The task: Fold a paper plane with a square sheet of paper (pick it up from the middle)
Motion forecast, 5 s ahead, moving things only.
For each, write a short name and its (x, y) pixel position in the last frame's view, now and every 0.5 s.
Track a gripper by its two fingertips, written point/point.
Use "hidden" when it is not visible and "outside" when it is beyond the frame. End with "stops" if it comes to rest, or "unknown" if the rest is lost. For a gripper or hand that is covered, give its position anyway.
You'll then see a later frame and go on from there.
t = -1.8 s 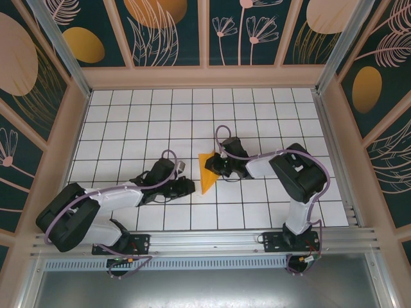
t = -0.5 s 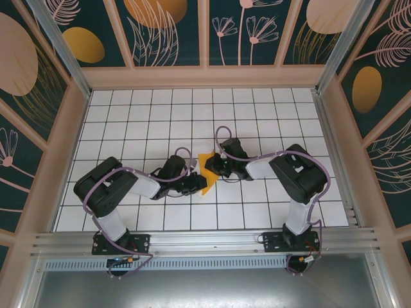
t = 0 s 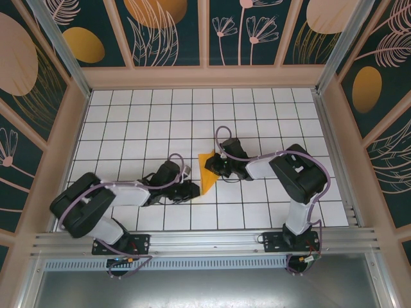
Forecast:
robot's left gripper: (199, 195)/(201, 194) (208, 183)/(210, 182) (206, 191)/(208, 190) (200, 200)/(202, 199) (198, 183)/(201, 182) (200, 184)/(203, 183) (199, 187)/(200, 186) stops
robot's right gripper: (205, 167)/(207, 167) (205, 167)/(207, 167) (205, 167)/(207, 168) (206, 167)/(207, 168) (204, 170)/(205, 171) (204, 169)/(205, 171) (204, 168)/(207, 169) (198, 171)/(199, 171) (201, 173)/(201, 173) (213, 160)/(213, 160) (219, 151)/(220, 151)

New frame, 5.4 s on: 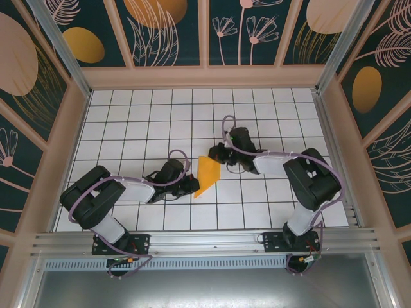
robot's left gripper: (199, 187)/(200, 187) (197, 189)/(199, 189) (208, 175)/(209, 175) (206, 183)/(207, 182) (200, 191)/(202, 191) (195, 198)/(197, 198) (190, 201)/(192, 200) (201, 184)/(204, 183) (199, 188)/(199, 188) stops
robot's right gripper: (208, 154)/(209, 154) (208, 170)/(208, 170) (208, 170)/(208, 170) (208, 170)/(208, 170) (208, 170)/(209, 170) (208, 170)/(209, 170) (208, 170)/(209, 170) (208, 170)/(209, 170) (210, 166)/(210, 166) (201, 174)/(202, 174) (209, 165)/(209, 166)

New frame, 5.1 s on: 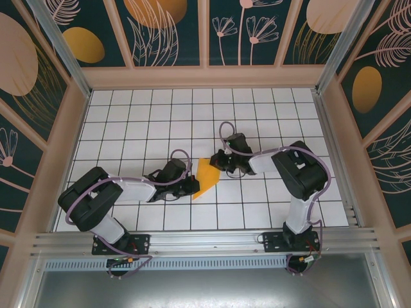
robot's left gripper: (199, 188)/(199, 188) (199, 188)/(199, 188) (199, 188)/(199, 188) (199, 188)/(199, 188) (204, 178)/(206, 177) (202, 188)/(204, 187) (193, 202)/(195, 202) (190, 180)/(196, 178) (191, 175)/(198, 174) stops
robot's right gripper: (211, 162)/(211, 163) (219, 149)/(219, 149) (204, 168)/(204, 168) (206, 170)/(206, 171) (207, 170)/(207, 170) (207, 170)/(207, 170) (207, 170)/(207, 170) (207, 161)/(212, 163) (216, 168)/(222, 173) (214, 172)/(220, 176) (210, 170)/(216, 174)

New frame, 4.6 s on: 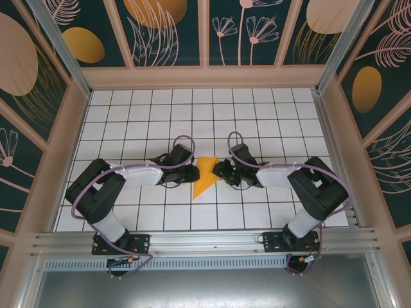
orange folded paper: (205, 174) (202, 174) (202, 174) (202, 174) (200, 173) (201, 174) (201, 173) (200, 172) (205, 159) (224, 159) (206, 166)
robot's left gripper: (191, 176)/(197, 176) (192, 176)/(196, 176) (192, 177)/(196, 176) (192, 177)/(196, 176) (192, 177)/(196, 176) (192, 177)/(195, 176) (192, 177)/(195, 176) (191, 177)/(195, 176) (182, 169)/(188, 167) (148, 167)/(156, 162) (139, 169)/(147, 163)
robot's right gripper: (214, 172)/(220, 176) (209, 170)/(215, 174) (207, 167)/(213, 172) (209, 171)/(215, 176) (203, 169)/(209, 174) (201, 159)/(207, 164) (201, 166)/(207, 169) (201, 167)/(203, 169) (204, 160)/(205, 160) (229, 142)/(229, 142) (185, 165)/(197, 161)

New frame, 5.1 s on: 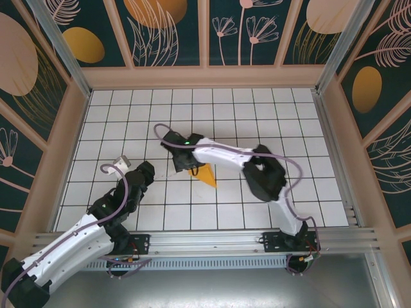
robot's left gripper: (140, 169)/(147, 163) (155, 174)/(165, 169) (167, 175)/(177, 170) (174, 174)/(185, 169) (177, 172)/(188, 166) (181, 171)/(192, 165) (186, 171)/(197, 165) (193, 169)/(202, 164) (198, 165)/(206, 160) (204, 159)/(209, 156) (200, 160)/(201, 159)
robot's right gripper: (183, 165)/(197, 161) (204, 155)/(206, 156) (206, 160)/(208, 161) (212, 156)/(214, 157) (202, 170)/(202, 170) (210, 174)/(210, 175) (212, 177)/(213, 177) stops

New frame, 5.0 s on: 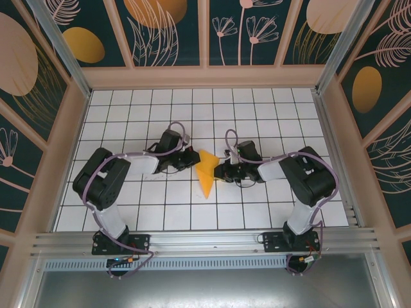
orange folded paper: (207, 170) (196, 165) (196, 166) (195, 167) (196, 167) (196, 169) (196, 171) (195, 173) stops
robot's left gripper: (200, 160)/(201, 160) (188, 156)/(189, 156) (189, 157)/(189, 157) (189, 159)/(189, 158) (188, 159)/(189, 158) (181, 164)/(189, 156) (181, 166)/(188, 159) (171, 163)/(178, 155) (170, 164)/(178, 156) (170, 164)/(178, 156) (170, 168)/(177, 161)
robot's right gripper: (212, 175)/(214, 176) (209, 165)/(216, 164) (198, 182)/(205, 176) (196, 180)/(201, 175) (199, 178)/(201, 176) (201, 181)/(202, 180) (201, 181)/(201, 181) (200, 181)/(200, 181) (201, 182)/(201, 182) stops

